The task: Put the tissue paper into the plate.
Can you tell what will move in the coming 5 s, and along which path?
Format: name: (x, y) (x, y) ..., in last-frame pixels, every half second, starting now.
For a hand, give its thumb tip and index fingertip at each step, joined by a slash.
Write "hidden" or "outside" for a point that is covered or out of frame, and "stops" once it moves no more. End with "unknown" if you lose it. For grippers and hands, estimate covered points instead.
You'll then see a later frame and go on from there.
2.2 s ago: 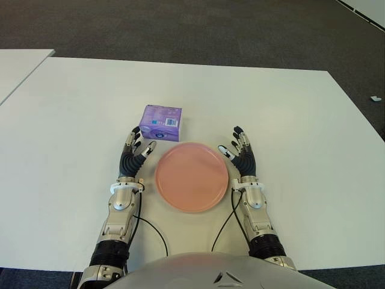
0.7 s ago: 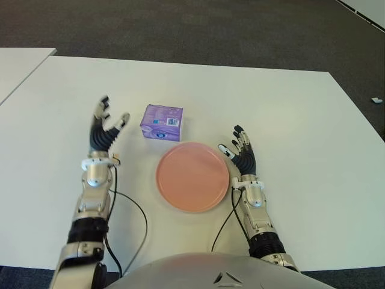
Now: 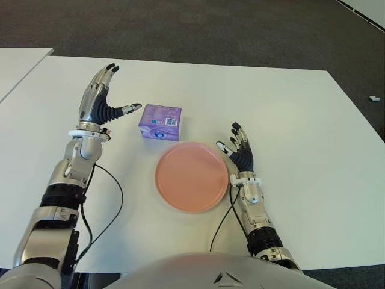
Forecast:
left robot hand: (141, 105)/(118, 67) (152, 111)/(143, 72) (163, 133)/(169, 100) (167, 141)/(178, 108) (167, 142)/(180, 111) (166, 136)/(180, 105) (165, 127)/(177, 96) (163, 127)/(173, 96) (161, 129)/(171, 100) (162, 133)/(170, 105) (163, 135)/(171, 109)

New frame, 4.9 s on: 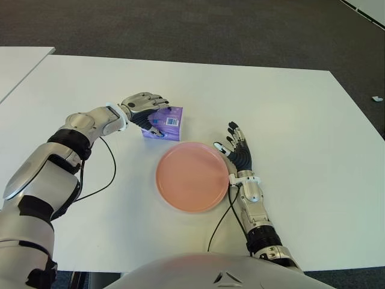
left robot hand: (163, 135)/(171, 108) (163, 136)/(171, 109) (165, 136)/(172, 109) (167, 136)/(173, 109) (170, 137)/(174, 110) (171, 137)/(174, 110) (170, 137)/(174, 110) (170, 136)/(173, 109) (170, 134)/(172, 109) stops

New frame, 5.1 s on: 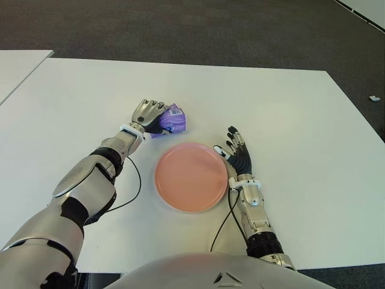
purple tissue pack: (166, 120) (165, 110) (175, 108) (187, 135) (188, 168) (185, 183) (184, 181) (185, 175) (186, 169) (186, 165) (186, 163)
left robot hand: (171, 132)/(170, 107) (171, 122)/(166, 96) (180, 122)/(175, 91) (189, 152)/(193, 116) (186, 184)/(200, 147) (182, 198)/(201, 164) (181, 195)/(199, 165) (183, 189)/(200, 158) (185, 183)/(200, 152) (187, 179)/(199, 147) (188, 178)/(198, 147)

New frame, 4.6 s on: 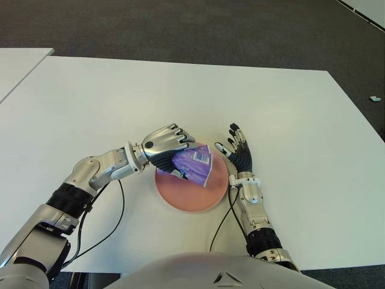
left robot hand: (186, 179)/(199, 147) (188, 178)/(197, 147) (183, 179)/(201, 144) (183, 180)/(201, 144) (182, 180)/(200, 144) (181, 179)/(194, 139) (167, 164)/(185, 122) (154, 153)/(168, 106) (136, 125)/(133, 82) (152, 136)/(139, 107) (161, 137)/(142, 115)

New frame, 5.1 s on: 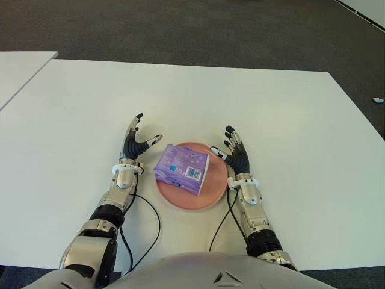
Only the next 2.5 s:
left robot hand: (162, 136)/(142, 114) (159, 134)/(138, 112) (159, 132)/(137, 110) (158, 134)/(140, 116) (155, 134)/(140, 120) (151, 133)/(138, 123)

